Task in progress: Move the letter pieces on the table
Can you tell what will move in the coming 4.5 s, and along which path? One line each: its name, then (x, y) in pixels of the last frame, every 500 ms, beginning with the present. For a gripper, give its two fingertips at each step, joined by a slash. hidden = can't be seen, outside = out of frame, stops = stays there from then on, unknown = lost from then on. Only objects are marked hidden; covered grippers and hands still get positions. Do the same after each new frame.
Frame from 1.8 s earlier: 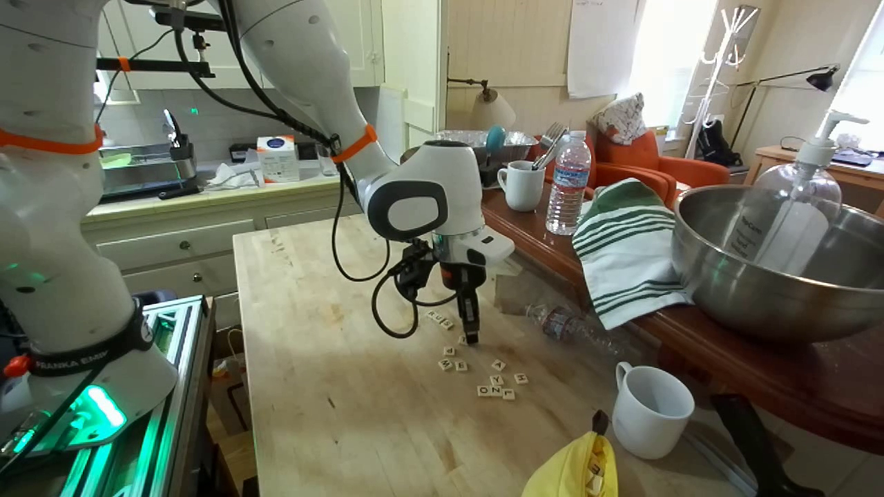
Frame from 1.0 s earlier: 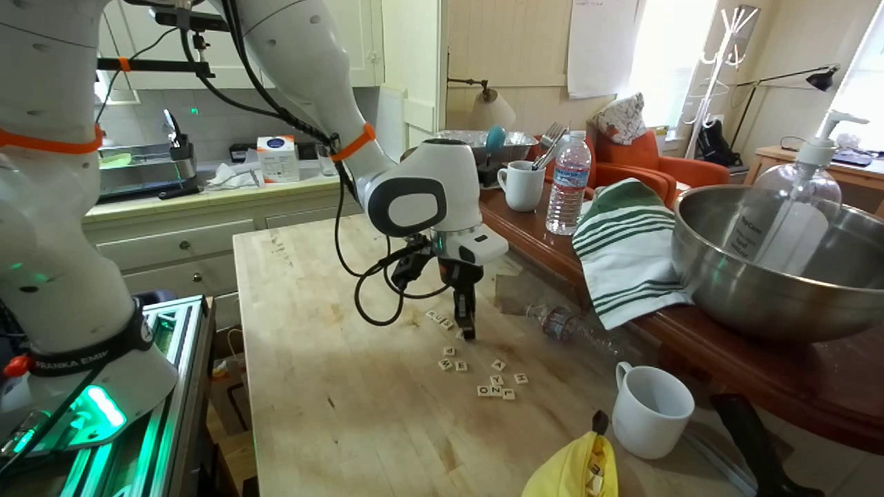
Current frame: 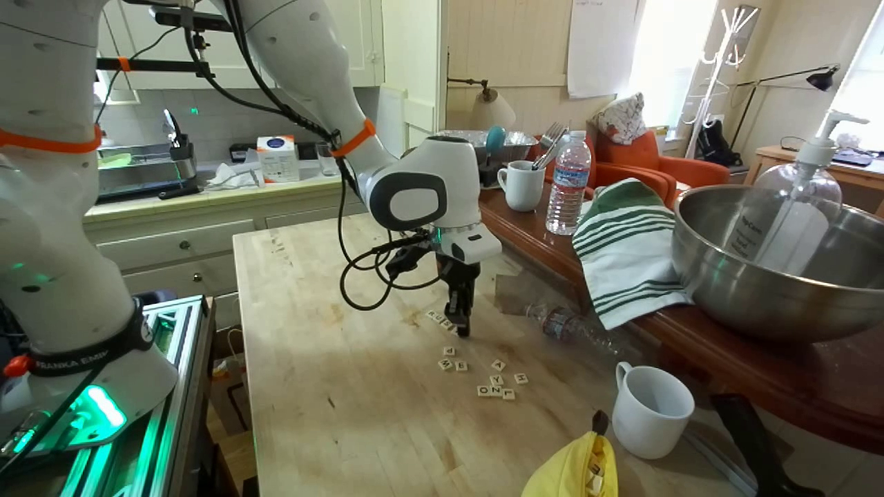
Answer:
gripper: (464, 335)/(464, 334) (461, 333)/(461, 332) (457, 331)/(457, 331) (457, 331)/(457, 331) (458, 330)/(458, 330) (461, 319)/(462, 319) (457, 301)/(457, 301) (450, 297)/(447, 292) (454, 298)/(436, 283) (455, 296)/(429, 276)

